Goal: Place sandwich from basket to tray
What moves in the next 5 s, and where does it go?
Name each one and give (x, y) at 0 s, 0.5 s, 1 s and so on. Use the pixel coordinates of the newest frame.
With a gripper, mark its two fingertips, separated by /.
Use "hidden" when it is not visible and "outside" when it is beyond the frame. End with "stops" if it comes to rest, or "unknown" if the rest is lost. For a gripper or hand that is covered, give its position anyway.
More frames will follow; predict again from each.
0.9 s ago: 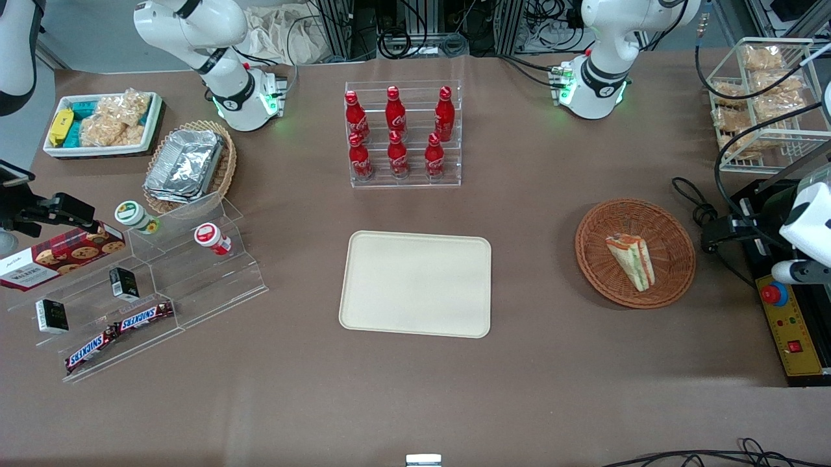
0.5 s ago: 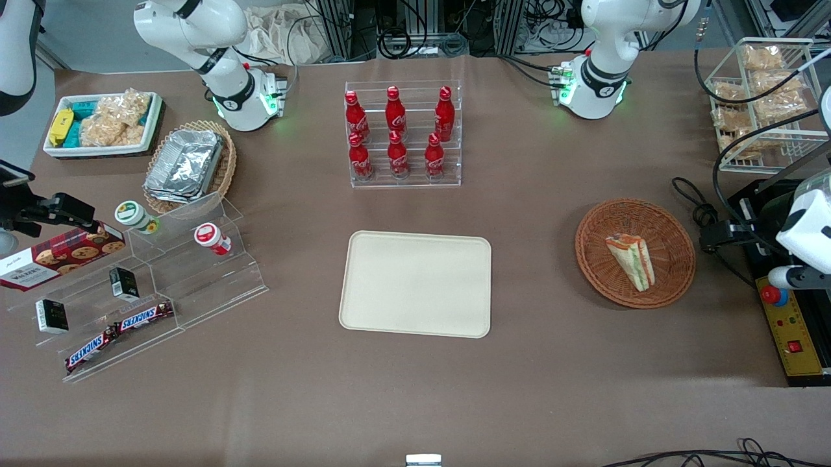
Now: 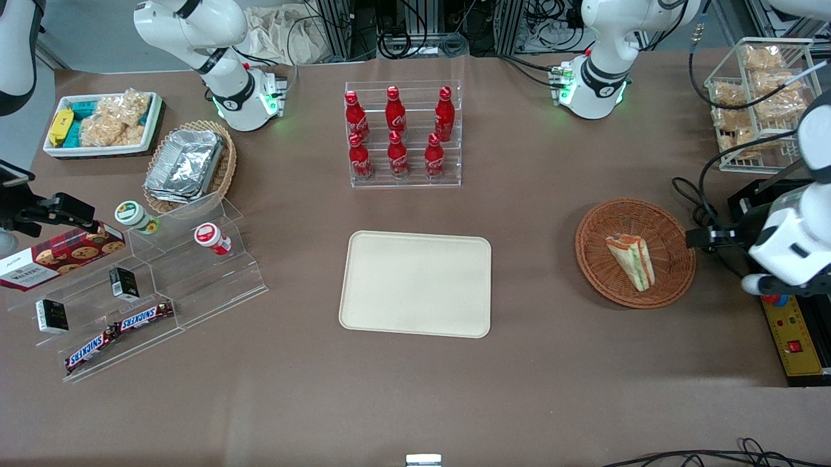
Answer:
wrapped triangular sandwich: (632, 259) (632, 259) (632, 259) (632, 259) (632, 258) (636, 257) (652, 247) (626, 245) hidden hidden hidden
gripper: (688, 247)/(736, 245) (652, 255)/(691, 252) (637, 262)/(671, 255) (625, 266)/(657, 257) (627, 265)/(648, 258) (631, 263)/(638, 261) (669, 248)/(676, 246) (603, 254)/(610, 253) (515, 277)/(521, 277) (484, 277)/(490, 277) (473, 280)/(478, 280)

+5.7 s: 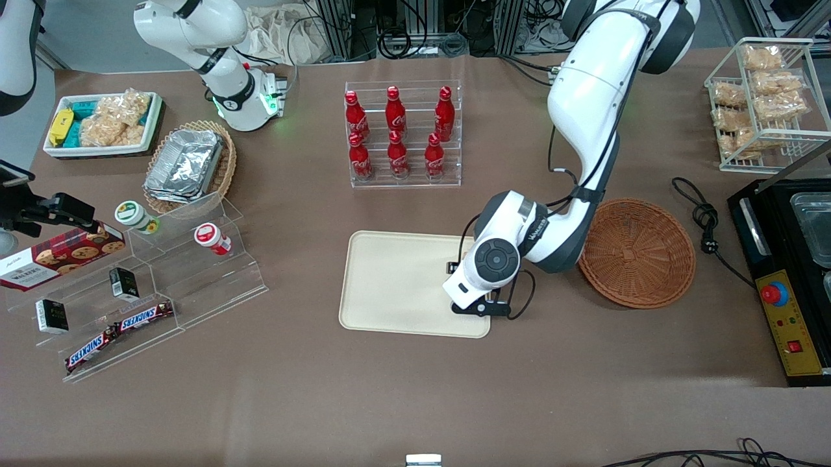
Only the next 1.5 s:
gripper: (460, 275)/(495, 276) (486, 279)/(524, 275) (576, 269)/(620, 263) (652, 247)/(702, 246)

